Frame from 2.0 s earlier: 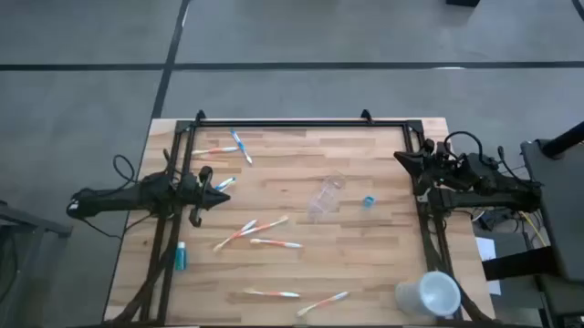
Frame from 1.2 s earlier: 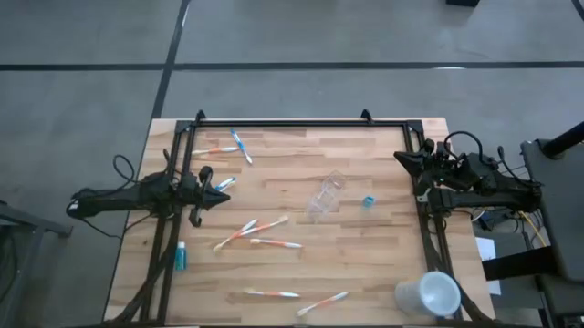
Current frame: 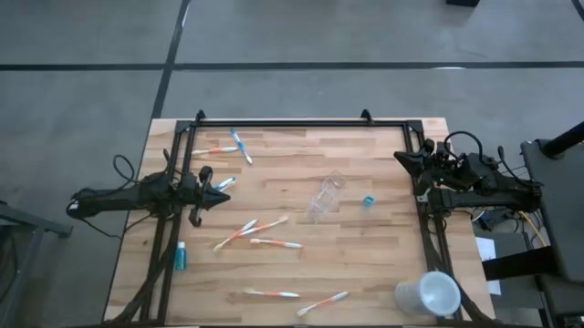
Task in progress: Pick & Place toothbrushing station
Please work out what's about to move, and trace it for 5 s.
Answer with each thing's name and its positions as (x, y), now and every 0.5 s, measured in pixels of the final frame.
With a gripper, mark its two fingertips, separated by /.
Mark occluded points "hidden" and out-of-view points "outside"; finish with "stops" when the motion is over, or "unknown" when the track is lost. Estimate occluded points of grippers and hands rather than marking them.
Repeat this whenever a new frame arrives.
robot's right gripper: (393, 154)/(393, 154) (393, 154)/(393, 154) (393, 154)/(393, 154) (393, 154)/(393, 154) (392, 151)/(392, 151) (373, 151)/(373, 151) (375, 159)/(375, 159) (378, 183)/(378, 183) (374, 191)/(378, 186) (370, 199)/(375, 191) (368, 203)/(372, 196)

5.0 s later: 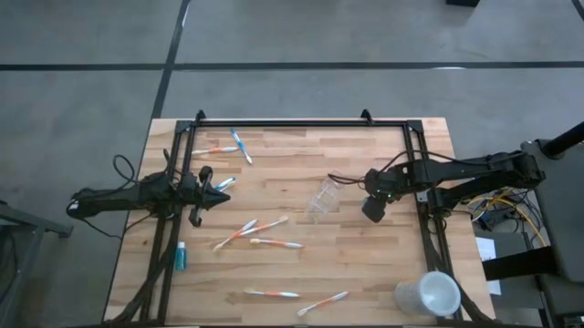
teal toothpaste tube: (368, 202) (368, 202) (368, 202) (365, 197) (356, 181) (344, 166) (328, 168) (318, 170) (329, 172) stops
robot's left gripper: (232, 200)/(232, 200) (232, 200)/(232, 200) (232, 200)/(232, 200) (232, 200)/(232, 200) (232, 200)/(232, 200) (232, 200)/(232, 200) (232, 200)/(232, 200) (232, 200)/(232, 200) (232, 200)/(232, 200) (232, 197)/(232, 198) (226, 182)/(226, 182)
robot's right gripper: (368, 203)/(372, 196) (365, 205)/(370, 198) (366, 204)/(368, 200) (364, 202)/(367, 199) (354, 180)/(356, 176) (358, 164)/(359, 159) (341, 168)/(340, 163) (328, 173)/(328, 168) (339, 175)/(338, 170) stops

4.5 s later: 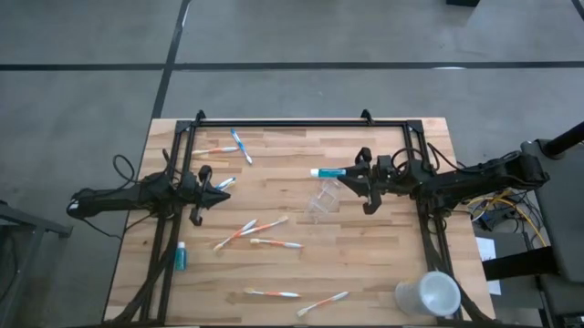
robot's left gripper: (232, 197)/(232, 198) (226, 182)/(226, 182) (228, 165)/(228, 166) (263, 156)/(263, 157) (277, 151)/(279, 162) (292, 160)/(295, 174) (304, 165)/(305, 179) (309, 164)/(311, 177) (310, 168)/(311, 182) stops

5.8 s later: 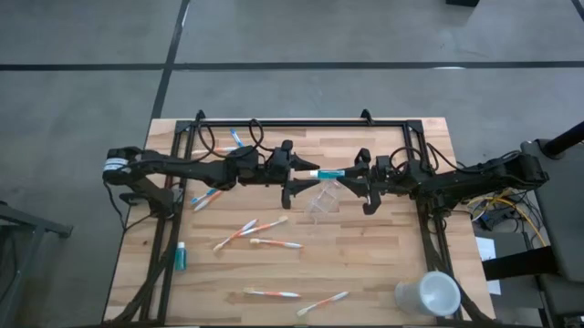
robot's left gripper: (319, 167)/(320, 180) (318, 167)/(318, 180) (316, 167)/(317, 181) (316, 170)/(317, 178) (316, 171)/(317, 178) (316, 171)/(317, 178) (316, 171)/(317, 178) (316, 171)/(317, 178) (316, 171)/(316, 178) (313, 176)/(314, 182) (309, 163)/(311, 169)
robot's right gripper: (337, 176)/(337, 171) (337, 176)/(337, 171) (337, 176)/(337, 171) (337, 176)/(337, 171) (337, 176)/(337, 171) (337, 176)/(337, 171) (337, 176)/(336, 167) (338, 175)/(337, 163) (339, 176)/(337, 160) (347, 170)/(345, 153) (347, 170)/(346, 153)

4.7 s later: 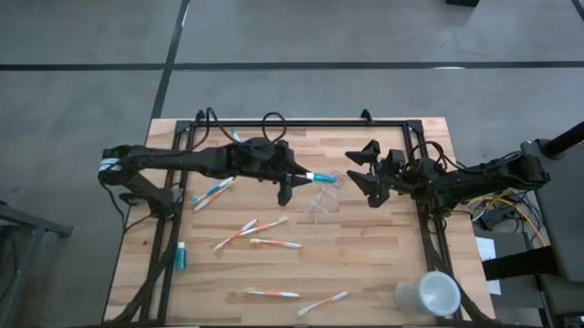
teal toothpaste tube: (322, 178) (318, 166) (322, 173) (321, 178) (319, 182) (313, 185) stops
robot's left gripper: (310, 173)/(311, 179) (306, 162)/(308, 168) (311, 168)/(312, 174) (313, 172)/(314, 179) (311, 175)/(312, 182) (304, 178)/(304, 184) (308, 177)/(308, 183) (309, 176)/(309, 183) (310, 176)/(309, 183) (305, 178)/(305, 184) (305, 178)/(305, 184)
robot's right gripper: (348, 170)/(346, 153) (348, 170)/(346, 153) (347, 170)/(347, 152) (346, 171)/(346, 153) (342, 175)/(342, 157) (333, 186)/(334, 170) (331, 193)/(333, 176) (329, 197)/(332, 180) (317, 200)/(319, 183) (313, 195)/(315, 178) (317, 182)/(321, 165)

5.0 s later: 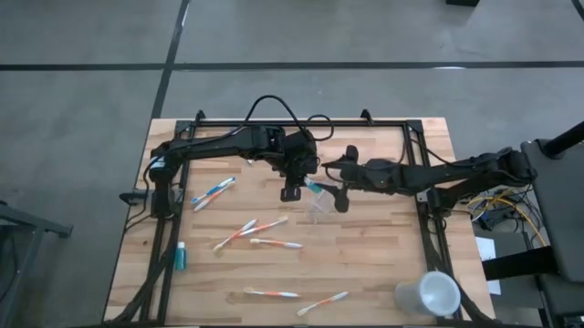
clear plastic toothbrush holder: (326, 196) (326, 196) (326, 196) (326, 196) (325, 196) (320, 196) (314, 196) stops
robot's right gripper: (317, 182)/(321, 165) (328, 170)/(333, 153) (343, 167)/(352, 153) (350, 178)/(360, 165) (350, 189)/(357, 176) (337, 188)/(346, 177) (323, 181)/(332, 170) (325, 175)/(335, 165) (343, 152)/(356, 143) (356, 142)/(368, 133) (349, 147)/(360, 138)

